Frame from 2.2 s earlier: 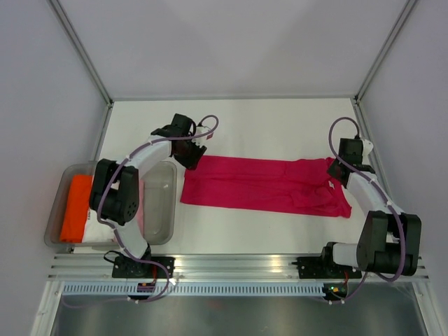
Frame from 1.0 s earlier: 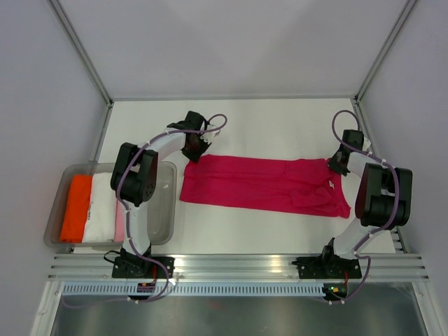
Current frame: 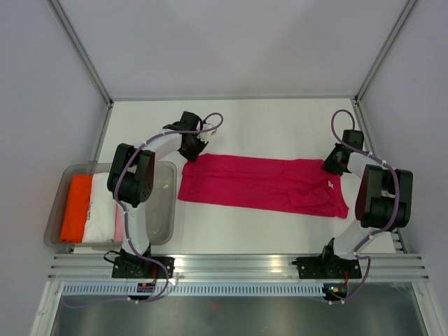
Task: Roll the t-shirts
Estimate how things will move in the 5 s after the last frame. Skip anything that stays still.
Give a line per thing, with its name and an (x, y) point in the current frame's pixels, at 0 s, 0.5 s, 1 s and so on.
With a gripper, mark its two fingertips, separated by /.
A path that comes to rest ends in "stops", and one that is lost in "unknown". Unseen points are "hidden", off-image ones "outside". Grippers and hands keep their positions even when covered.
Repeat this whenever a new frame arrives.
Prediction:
crimson t-shirt: (265, 183) (265, 184) (265, 184) (265, 184) (263, 180) (265, 177) (265, 176) (264, 173) (262, 164) stops
robot's left gripper: (195, 161)/(195, 161) (195, 161)/(195, 161) (195, 161)/(195, 161) (195, 161)/(195, 161) (193, 161)/(193, 161) (191, 159)/(194, 161) (189, 146)/(192, 149) (187, 149)/(194, 154) (186, 156)/(193, 161) (193, 171)/(199, 176) (205, 195)/(207, 202)
robot's right gripper: (324, 167)/(326, 169) (331, 165)/(331, 165) (330, 171)/(330, 171) (338, 163)/(340, 164) (321, 171)/(321, 171) (326, 159)/(326, 159) (333, 177)/(333, 177) (327, 177)/(327, 177) (321, 140)/(321, 140) (322, 143)/(322, 143) (305, 122)/(305, 123)

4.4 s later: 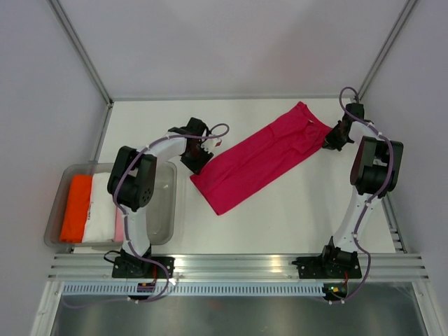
crimson t-shirt: (260, 158) (260, 161) (259, 164) (259, 165) (259, 165) (259, 165) (263, 167) (266, 169) stops
robot's left gripper: (193, 170)/(198, 175) (203, 192)/(205, 199) (212, 210)/(213, 218) (191, 193)/(195, 201) (183, 191)/(189, 200) (182, 191)/(188, 200) (183, 192)/(189, 201) (206, 189)/(210, 200) (216, 206)/(211, 221) (228, 216)/(219, 228) (232, 219)/(223, 229)
robot's right gripper: (324, 146)/(324, 146) (307, 125)/(308, 125) (313, 125)/(316, 127) (300, 159)/(307, 162) (249, 213)/(257, 214) (253, 225)/(256, 225) (275, 228)/(275, 228) (267, 198)/(282, 201) (275, 179)/(294, 168) (285, 226)/(287, 205) (281, 240)/(276, 223)

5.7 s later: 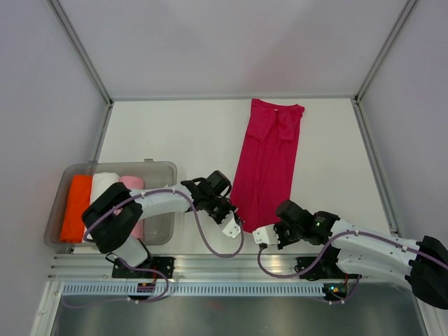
crimson t-shirt: (267, 167) (269, 164) (268, 161) stops
robot's left gripper: (235, 218)/(235, 218) (244, 205)/(244, 205) (237, 200)/(237, 200) (235, 191)/(235, 191) (234, 175)/(235, 183) (239, 195)/(239, 201) (239, 192)/(239, 197) (236, 185)/(237, 191) (235, 198)/(231, 212) (235, 191)/(232, 202) (231, 199)/(231, 199)
robot's right gripper: (277, 235)/(277, 235) (278, 228)/(278, 228) (279, 215)/(279, 215) (279, 205)/(279, 205) (282, 179)/(285, 176) (271, 195)/(271, 195) (266, 199)/(266, 199) (273, 204)/(273, 204) (275, 218)/(275, 212) (275, 221)/(274, 213) (276, 215)/(276, 215)

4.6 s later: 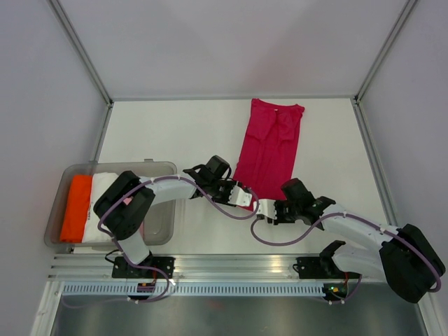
crimson t-shirt: (267, 157) (266, 161) (265, 166) stops
robot's left gripper: (234, 192)/(231, 200) (231, 199)/(231, 199) (229, 207)/(229, 207) (228, 199)/(228, 199) (227, 198)/(227, 198) (227, 198)/(227, 198) (225, 199)/(225, 199) (226, 198)/(226, 198) (222, 203)/(222, 203) (224, 202)/(224, 202) (225, 199)/(224, 201)
robot's right gripper: (275, 217)/(274, 212) (276, 218)/(276, 218) (277, 221)/(277, 221) (278, 214)/(280, 207) (271, 176)/(278, 172) (271, 198)/(287, 200) (267, 207)/(280, 208) (270, 210)/(271, 209) (267, 223)/(267, 223) (269, 222)/(269, 222) (272, 206)/(277, 208)

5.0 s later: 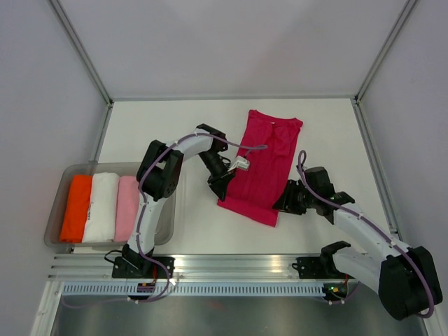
robot's left gripper: (225, 198)/(224, 200) (225, 198)/(224, 199) (225, 193)/(222, 204) (224, 198)/(220, 211) (225, 203)/(225, 203) (228, 197)/(228, 197) (228, 194)/(228, 195) (227, 191)/(227, 196) (221, 175)/(222, 182) (227, 195)/(220, 212) (228, 194)/(222, 206)
robot's right gripper: (273, 207)/(278, 209) (258, 215)/(268, 212) (262, 213)/(262, 213) (264, 212)/(264, 212) (266, 210)/(266, 210) (270, 212)/(271, 213) (271, 198)/(271, 198) (266, 213)/(266, 213) stops

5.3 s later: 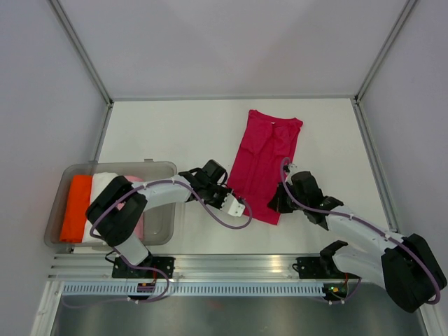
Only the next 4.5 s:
crimson t-shirt: (263, 166) (265, 165) (264, 164) (263, 163) (261, 164) (258, 168) (256, 170) stops
robot's left gripper: (226, 199)/(224, 202) (226, 190)/(226, 190) (226, 192)/(226, 192) (223, 191)/(223, 191) (221, 191)/(221, 191) (214, 204)/(214, 204) (217, 197)/(217, 197) (218, 191)/(218, 191) (218, 185)/(218, 185) (219, 185)/(219, 185)
robot's right gripper: (268, 205)/(268, 205) (277, 189)/(285, 181) (264, 215)/(268, 205) (263, 226)/(266, 212) (260, 215)/(260, 215) (260, 214)/(260, 214) (264, 212)/(264, 212) (263, 202)/(268, 197) (263, 184)/(272, 184) (257, 200)/(266, 200)

